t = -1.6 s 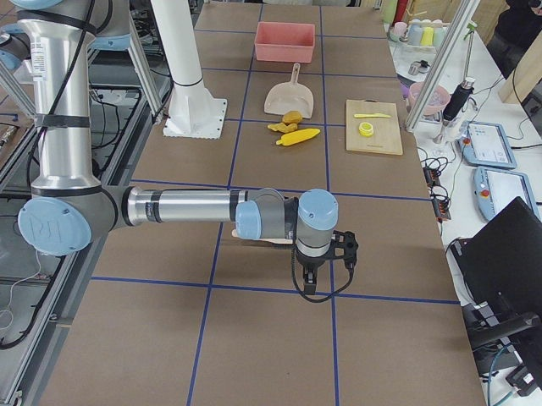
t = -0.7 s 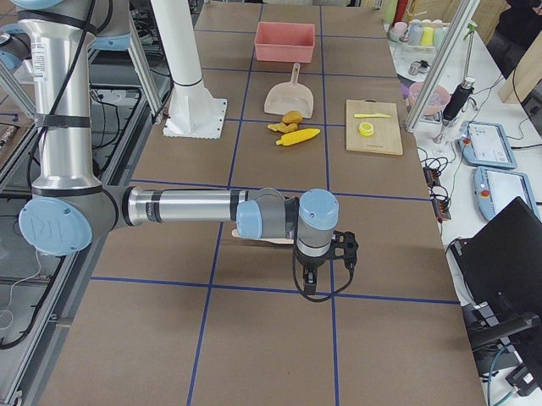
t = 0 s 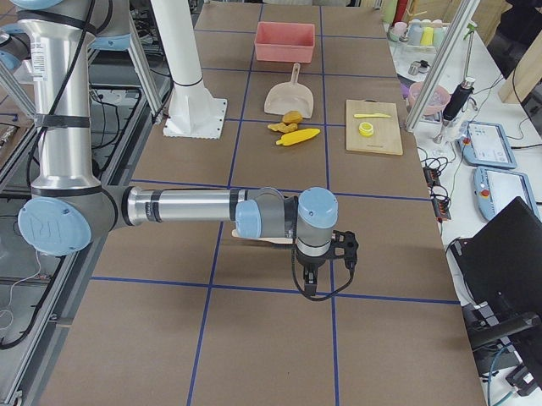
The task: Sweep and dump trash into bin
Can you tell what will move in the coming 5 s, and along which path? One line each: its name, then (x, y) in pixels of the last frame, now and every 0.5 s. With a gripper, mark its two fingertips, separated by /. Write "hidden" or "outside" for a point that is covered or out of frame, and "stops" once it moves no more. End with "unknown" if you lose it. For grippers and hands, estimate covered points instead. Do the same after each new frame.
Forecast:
robot's left gripper: outside/(289, 1) (307, 7)/(301, 13) (305, 23)/(293, 27) (302, 41)/(286, 44) (302, 49)/(284, 52) (299, 55)/(281, 57) (301, 63)/(283, 63) (302, 70)/(285, 70) (304, 76)/(288, 76) (303, 80)/(288, 80) (302, 82)/(287, 82)
robot's right gripper: (308, 261)/(309, 290) (309, 257)/(308, 286) (293, 230)/(290, 257) (269, 217)/(269, 241) (257, 224)/(257, 247) (258, 224)/(257, 247) (257, 228)/(256, 250) (252, 226)/(251, 248) (247, 225)/(246, 246) (246, 229)/(245, 246) (242, 238)/(243, 244)

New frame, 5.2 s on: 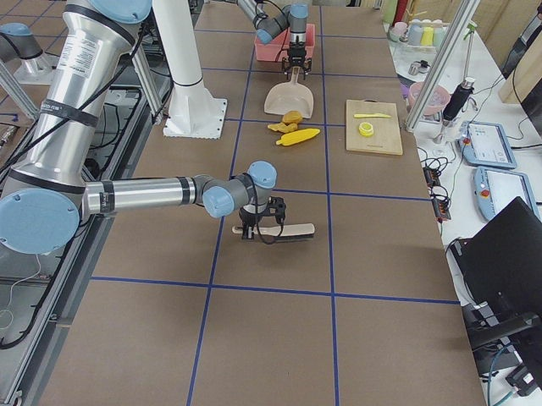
beige hand brush with black bristles: (276, 232) (292, 204) (292, 182) (291, 161) (290, 139) (284, 139) (279, 139) (276, 137) (273, 132) (273, 125) (275, 118)
yellow corn cob: (299, 136) (299, 136) (299, 136) (299, 136) (299, 136) (299, 136) (299, 135) (298, 133) (296, 129) (295, 124) (296, 117)
brown potato: (292, 118) (292, 118) (292, 118) (292, 118) (292, 118) (292, 118) (292, 118) (292, 116) (292, 114) (292, 110) (293, 105)
tan ginger root: (282, 128) (282, 128) (282, 128) (282, 128) (282, 128) (282, 128) (282, 128) (282, 125) (283, 122) (283, 116) (282, 108)
robot's right gripper: (244, 232)/(245, 238) (258, 209)/(259, 215) (283, 172)/(284, 177) (281, 148)/(282, 153) (261, 136)/(260, 141) (249, 144)/(249, 148) (249, 141)/(249, 145) (251, 137)/(251, 140) (249, 131)/(249, 135) (245, 126)/(245, 130) (247, 119)/(247, 123)

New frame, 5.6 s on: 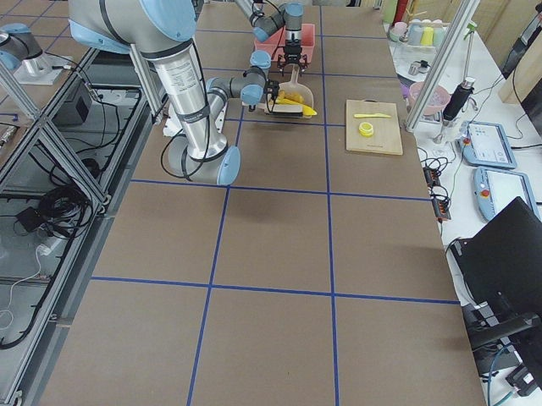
beige hand brush with black bristles: (277, 109) (278, 105) (278, 101) (278, 101) (276, 104) (275, 106) (274, 108) (273, 110) (277, 123) (282, 141) (287, 158)
beige dustpan: (290, 96) (290, 95) (290, 95) (290, 95) (290, 94) (290, 94) (290, 92) (289, 89) (291, 68) (294, 41) (297, 13)
yellow corn cob: (297, 107) (298, 105) (299, 103) (299, 102) (299, 104) (299, 106) (298, 103) (297, 100) (299, 77) (303, 47) (308, 17)
brown potato: (294, 99) (294, 98) (295, 97) (295, 96) (295, 96) (296, 96) (295, 94) (294, 92) (295, 69) (297, 40) (299, 11)
tan ginger root: (281, 99) (281, 98) (281, 96) (281, 96) (281, 96) (280, 96) (280, 95) (279, 93) (281, 72) (284, 45) (287, 18)
robot's left gripper: (299, 79)/(283, 79) (299, 79)/(283, 79) (299, 79)/(283, 79) (295, 81)/(287, 81) (294, 81)/(288, 81) (294, 81)/(288, 81) (294, 81)/(288, 81) (292, 79)/(286, 79) (289, 69)/(283, 69) (287, 33)/(281, 33) (280, 6)/(275, 8)
robot's right gripper: (251, 107)/(250, 112) (253, 98)/(252, 103) (253, 96)/(252, 100) (251, 99)/(251, 103) (250, 102)/(249, 106) (249, 103)/(249, 107) (248, 106)/(247, 110) (246, 109)/(246, 113) (246, 118)/(246, 122) (253, 133)/(252, 137) (256, 162)/(256, 166)

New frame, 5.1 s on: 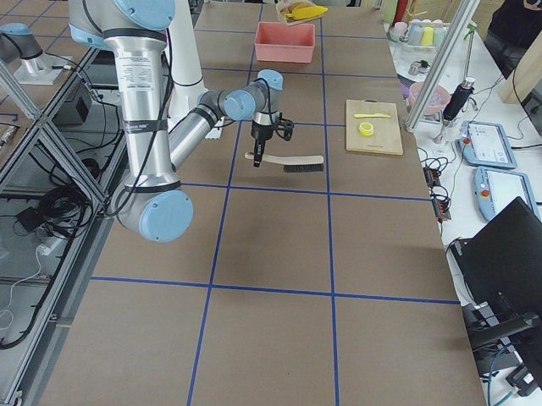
beige hand brush with black bristles: (288, 162) (282, 187) (276, 211) (272, 220) (267, 228) (264, 225) (260, 224) (259, 225) stops
beige dustpan: (297, 8) (293, 7) (289, 6) (286, 5) (283, 5) (286, 9) (288, 23) (290, 52) (290, 77) (287, 87) (285, 98)
yellow corn cob: (308, 12) (303, 10) (298, 11) (301, 27) (303, 44) stops
brown potato: (299, 6) (294, 4) (289, 4) (291, 21) (292, 39) (286, 41) (286, 41) (286, 41) (286, 41) hidden hidden
tan ginger root: (288, 13) (283, 10) (279, 7) hidden hidden hidden hidden hidden hidden hidden hidden
robot's left gripper: (279, 5)/(274, 6) outside outside outside outside outside (284, 8)/(278, 8) (297, 51)/(291, 50) (298, 72)/(292, 71) (292, 84)/(286, 84) (292, 86)/(285, 86)
robot's right gripper: (256, 168)/(256, 172) (249, 199)/(248, 204) (244, 211)/(243, 217) (239, 220)/(239, 226) (234, 225)/(234, 231) (232, 221)/(231, 227) (227, 220)/(227, 226) (226, 223)/(225, 229) (225, 224)/(224, 230) (225, 219)/(224, 233) (229, 211)/(228, 232)

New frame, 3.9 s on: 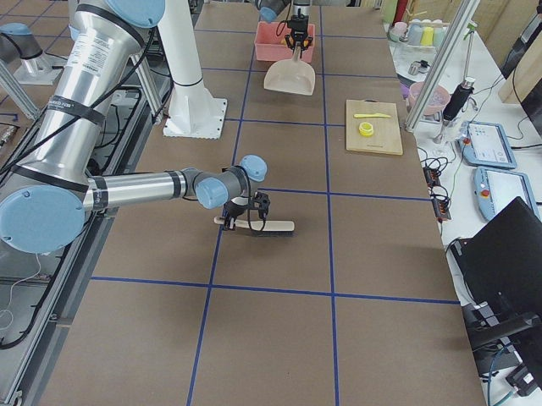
beige dustpan: (290, 74) (288, 85) (286, 95) (285, 100) stops
robot's left gripper: (299, 68)/(293, 68) (293, 83)/(287, 82) (292, 86)/(285, 85) (292, 86)/(285, 85) (297, 82)/(283, 82) (299, 66)/(282, 66) (304, 33)/(288, 36) (288, 6)/(280, 12) outside/(277, 2) outside outside
robot's right gripper: (225, 224)/(224, 230) (225, 220)/(224, 233) (227, 213)/(226, 233) (249, 203)/(247, 225) (277, 204)/(274, 227) (306, 227)/(303, 251) (320, 251)/(316, 276) (326, 251)/(322, 277) (325, 233)/(321, 259) (314, 236)/(312, 263) (297, 246)/(297, 274)

